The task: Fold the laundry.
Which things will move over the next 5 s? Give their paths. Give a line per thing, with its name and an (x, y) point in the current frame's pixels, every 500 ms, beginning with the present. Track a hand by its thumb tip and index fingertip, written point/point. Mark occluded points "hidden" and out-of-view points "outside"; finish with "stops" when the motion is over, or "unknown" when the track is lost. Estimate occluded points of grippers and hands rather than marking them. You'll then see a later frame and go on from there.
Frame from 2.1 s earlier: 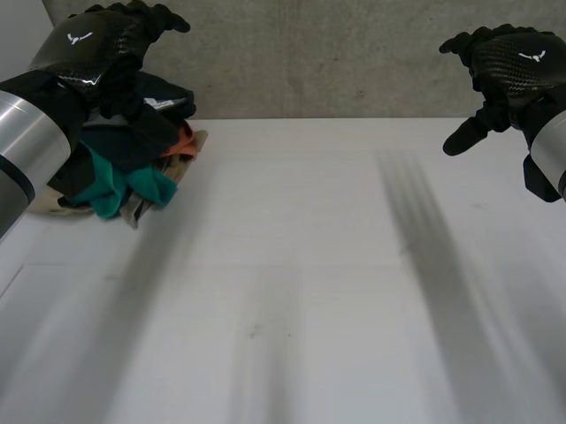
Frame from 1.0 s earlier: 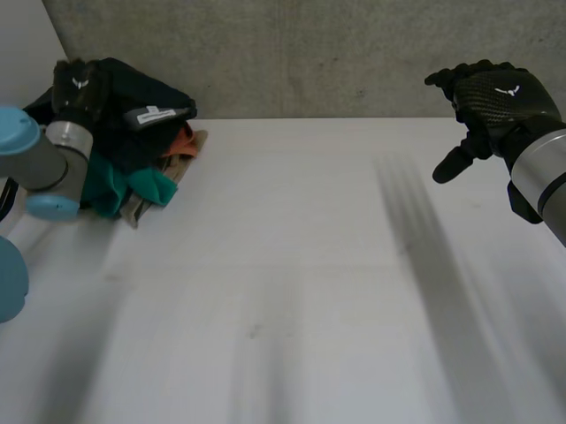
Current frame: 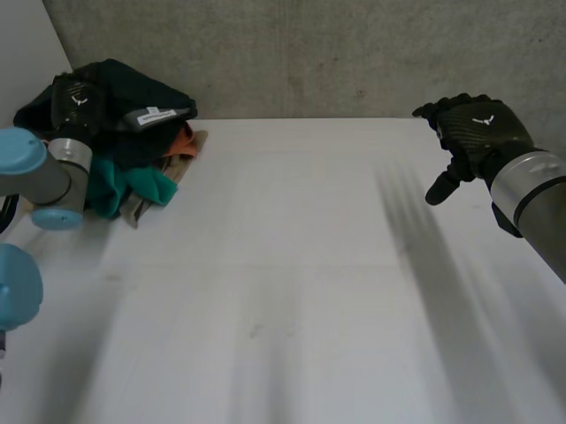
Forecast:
black shorts: (108, 112) (197, 161) (314, 248) (314, 248) (303, 252) (304, 178) (317, 51) (329, 231) (325, 230) (329, 204) (329, 188)
left robot hand: (102, 124)/(99, 78) (208, 158)/(223, 107) (297, 229)/(320, 166) (204, 185)/(225, 123) (209, 196)/(235, 146) (186, 120)/(206, 90) (141, 0)/(150, 0) (237, 256)/(253, 212) (245, 184)/(263, 152) (204, 145)/(221, 118) (194, 133)/(206, 113)
right robot hand: (429, 201)/(414, 113) (438, 198)/(424, 111) (432, 223)/(412, 137) (347, 281)/(324, 223) (293, 220)/(275, 187) (352, 113)/(334, 94) (460, 0)/(447, 0) (423, 272)/(394, 198) (385, 348)/(371, 254) (439, 204)/(420, 158) (450, 119)/(432, 103)

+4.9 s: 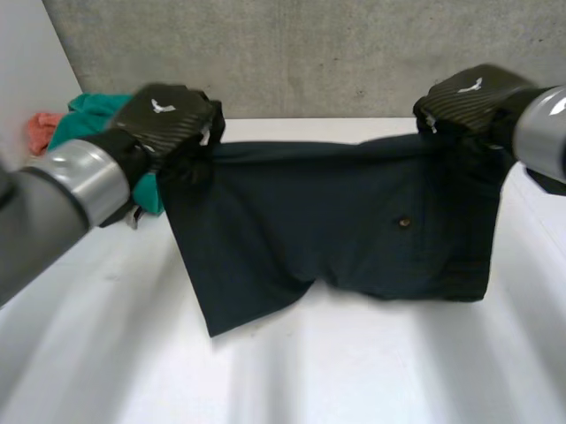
black shorts: (327, 222) (336, 51) (321, 191) (324, 272) (325, 305) (325, 305) (325, 305) (321, 303) (318, 301) (321, 299) (326, 269)
left robot hand: (203, 166)/(216, 141) (155, 0)/(168, 0) (221, 240)/(235, 214) (224, 282)/(266, 226) (239, 273)/(273, 226) (225, 250)/(248, 219) (229, 252)/(253, 224) (218, 259)/(243, 227) (207, 326)/(236, 278) (213, 360)/(242, 321) (232, 220)/(260, 176)
right robot hand: (442, 148)/(423, 129) (482, 0)/(469, 0) (405, 230)/(389, 201) (432, 309)/(407, 275) (443, 347)/(414, 310) (444, 348)/(414, 309) (443, 345)/(410, 304) (441, 346)/(407, 303) (444, 340)/(411, 293) (455, 336)/(420, 290) (443, 254)/(422, 216)

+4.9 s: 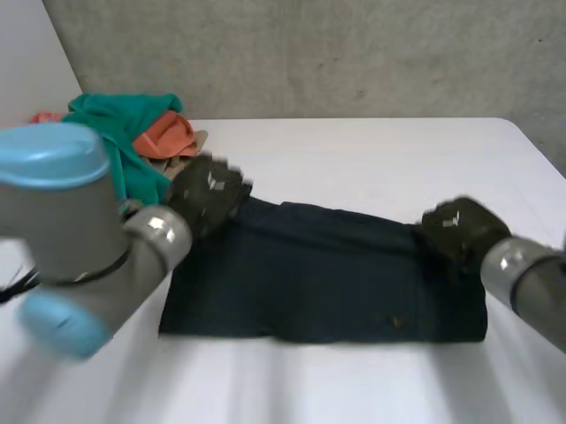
black shorts: (323, 274) (341, 247) (341, 247) (341, 247) (370, 250) (344, 265) (337, 269) (337, 269) (337, 269) (377, 254) (443, 229)
left robot hand: (223, 228)/(249, 190) (268, 190)/(306, 120) (261, 216)/(300, 147) (249, 221)/(293, 143) (251, 233)/(291, 145) (241, 204)/(275, 110) (299, 244)/(332, 161) (297, 247)/(328, 170) (320, 259)/(385, 167) (303, 237)/(373, 137) (247, 185)/(293, 89)
right robot hand: (442, 261)/(421, 231) (444, 225)/(424, 155) (473, 290)/(457, 240) (424, 306)/(407, 231) (498, 261)/(478, 214) (333, 294)/(304, 249) (386, 268)/(365, 195) (430, 264)/(408, 186) (400, 304)/(382, 231) (411, 287)/(399, 212) (466, 221)/(459, 138)

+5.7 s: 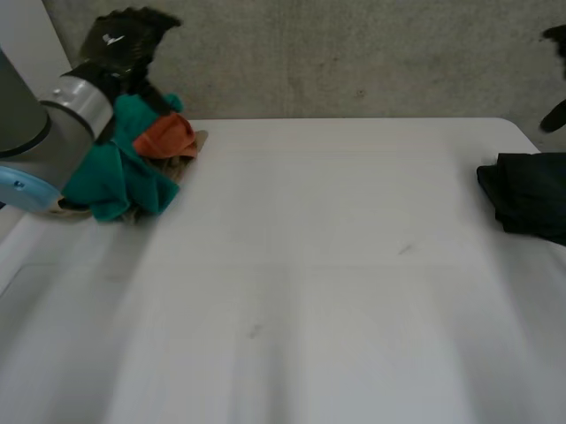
green towel: (108, 154) (145, 132) (241, 176) (330, 274) (330, 271) (316, 253) (277, 218) (238, 183) (240, 127) (270, 56) (289, 109)
left robot hand: (168, 112)/(180, 22) (161, 115)/(171, 66) (241, 161)/(260, 107) (269, 266)/(304, 186) (264, 260)/(296, 199) (290, 241)/(308, 194) (245, 185)/(263, 139) (199, 128)/(218, 84) (170, 87)/(187, 49) (152, 56)/(166, 26) (156, 133)/(174, 96)
right robot hand: (543, 128)/(544, 34) (446, 250)/(411, 166) (442, 271)/(412, 183) (424, 301)/(405, 234) (387, 295)/(371, 259) (358, 253)/(338, 217) (336, 257)/(320, 220) (315, 262)/(302, 222) (337, 206)/(326, 167) (390, 112)/(376, 74) (419, 146)/(397, 102)

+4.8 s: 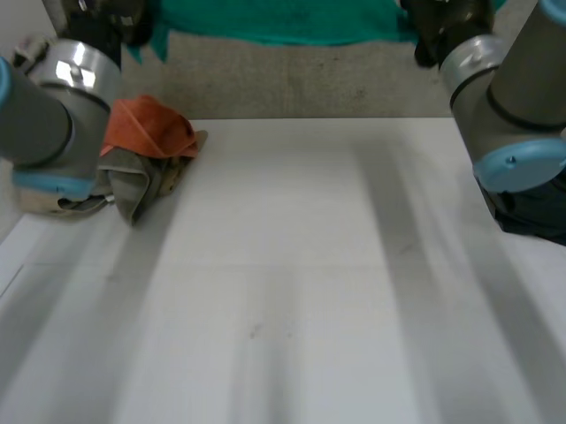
green towel: (287, 13) (292, 252) (293, 257) (291, 259) (295, 218) (307, 102) (292, 115) (293, 182) (299, 254) (295, 240) (294, 238)
left robot hand: (141, 37)/(154, 13) (177, 276)/(203, 221) (143, 299)/(175, 228) (146, 285)/(165, 244) (106, 142)/(114, 114) (100, 22)/(109, 16) (139, 129)/(151, 106) (145, 197)/(162, 168) (141, 243)/(164, 212) (157, 199)/(185, 135) (140, 237)/(170, 164)
right robot hand: (421, 55)/(407, 18) (415, 282)/(383, 228) (440, 280)/(404, 229) (432, 264)/(409, 230) (490, 135)/(475, 115) (519, 21)/(505, 17) (464, 119)/(451, 99) (455, 184)/(440, 158) (462, 228)/(443, 201) (445, 185)/(427, 126) (463, 284)/(438, 226)

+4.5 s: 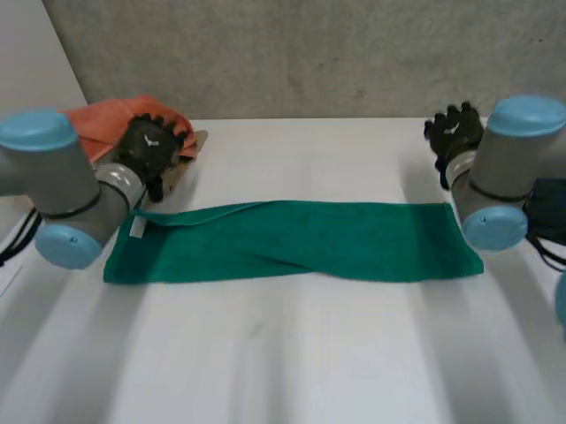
green towel: (295, 240) (294, 238) (298, 246) (302, 253) (305, 260) (279, 263) (268, 268) (268, 269) (267, 268) (263, 257) (267, 244)
left robot hand: (157, 199)/(185, 135) (140, 237)/(170, 164) (156, 238)/(188, 163) (173, 240)/(206, 163) (189, 241)/(225, 162) (189, 230)/(218, 145) (223, 280)/(238, 202) (242, 253)/(270, 169) (260, 223)/(318, 129) (268, 223)/(330, 128) (267, 228)/(329, 134)
right robot hand: (445, 185)/(427, 126) (463, 284)/(438, 226) (435, 289)/(409, 231) (407, 294)/(381, 235) (378, 299)/(352, 239) (299, 304)/(258, 237) (292, 299)/(260, 234) (311, 299)/(277, 229) (300, 320)/(261, 250) (282, 281)/(257, 237) (288, 261)/(268, 225)

